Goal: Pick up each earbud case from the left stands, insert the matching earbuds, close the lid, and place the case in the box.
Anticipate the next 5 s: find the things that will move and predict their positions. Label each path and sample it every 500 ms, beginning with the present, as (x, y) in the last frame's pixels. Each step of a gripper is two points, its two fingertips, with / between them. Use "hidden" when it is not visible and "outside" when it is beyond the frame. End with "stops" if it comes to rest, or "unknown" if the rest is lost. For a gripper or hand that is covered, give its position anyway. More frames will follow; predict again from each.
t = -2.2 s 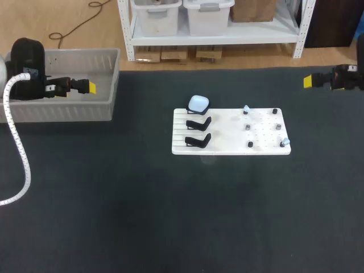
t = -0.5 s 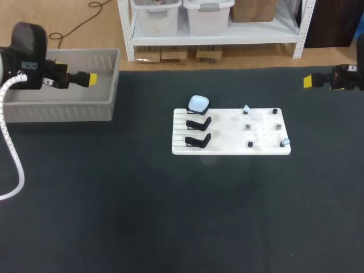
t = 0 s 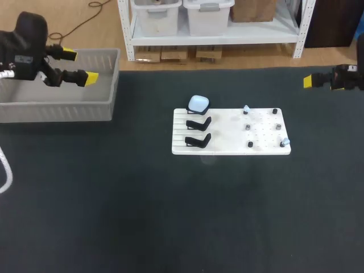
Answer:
robot's left gripper: (76, 57)/(95, 77) (90, 56)/(96, 82) (119, 67)/(122, 93) (146, 76)/(147, 98) (171, 84)/(172, 104) (177, 90)/(178, 109) (181, 95)/(183, 111) (187, 97)/(189, 109) (191, 98)/(192, 109) (194, 99)/(195, 110) (195, 100)/(196, 109)

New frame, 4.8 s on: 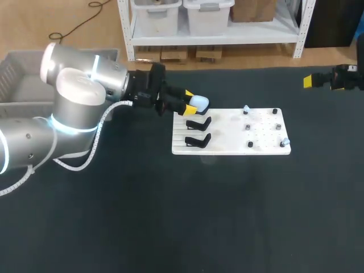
light blue earbud case: (198, 104) (198, 104) (199, 104) (197, 92) (195, 85) (193, 83) (193, 83) (192, 85) (193, 92) stops
robot's left gripper: (195, 100)/(196, 109) (195, 100)/(196, 109) (196, 103)/(196, 109) (194, 94)/(194, 99) (193, 81)/(192, 88) (191, 81)/(191, 88) (189, 82)/(190, 88) (190, 82)/(190, 89) (191, 91)/(191, 98) stops
robot's right gripper: (306, 85)/(331, 87) (306, 85)/(331, 87) (306, 85)/(331, 87) (306, 85)/(331, 87) (306, 85)/(331, 87) (306, 85)/(331, 87) (306, 85)/(331, 87) (301, 86)/(326, 87) (277, 98)/(300, 93) (251, 109)/(276, 102) (225, 104)/(252, 98)

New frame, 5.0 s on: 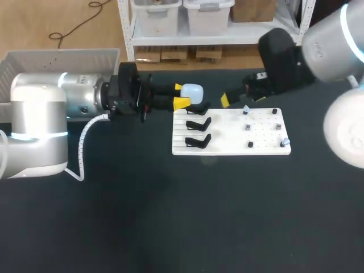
robot's right gripper: (225, 104)/(252, 98) (204, 102)/(231, 96) (198, 103)/(224, 96) (195, 103)/(221, 96) (193, 100)/(219, 94) (194, 90)/(221, 85) (212, 86)/(238, 74) (258, 116)/(289, 103) (275, 140)/(303, 124) (286, 142)/(304, 128) (283, 143)/(295, 131)

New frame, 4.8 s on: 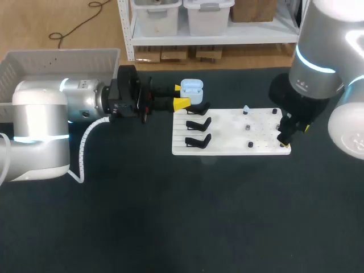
light blue earbud: hidden hidden hidden hidden hidden hidden hidden (253, 107) (250, 101) (251, 95) (247, 90)
robot's right gripper: (286, 144)/(301, 130) (284, 145)/(295, 135) (284, 147)/(294, 137) (285, 146)/(294, 138) (286, 144)/(290, 141) (287, 136)/(292, 132) (267, 115)/(274, 113) (252, 113)/(259, 111) (247, 101)/(254, 100) (250, 97)/(257, 98) (249, 95)/(256, 96)

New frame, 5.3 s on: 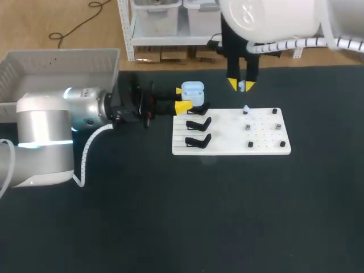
light blue earbud case: (193, 94) (198, 97) stops
light blue earbud: (242, 86) (225, 89) (217, 87) (209, 87) (203, 88) (201, 90) (203, 92) (203, 94) stops
robot's left gripper: (191, 95)/(191, 102) (196, 98)/(196, 105) stops
robot's right gripper: (240, 89)/(247, 90) (225, 92)/(231, 93) (216, 90)/(223, 92) (210, 90)/(216, 91) (201, 91)/(207, 92) (202, 93)/(207, 94) (202, 95)/(208, 96) (203, 97)/(208, 98) (187, 84)/(216, 88) (212, 74)/(249, 78) (246, 72)/(269, 75)

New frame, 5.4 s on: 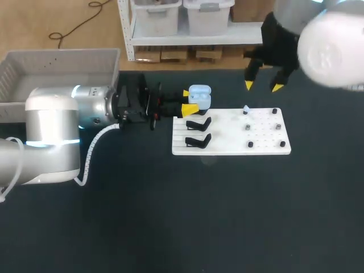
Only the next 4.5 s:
robot's right gripper: (250, 88)/(271, 90) (245, 103)/(261, 105) (246, 103)/(261, 107) (240, 105)/(255, 110) (239, 110)/(251, 114) (241, 109)/(250, 113) (242, 110)/(251, 114) (242, 112)/(252, 115) (242, 111)/(251, 114) (243, 112)/(248, 114)

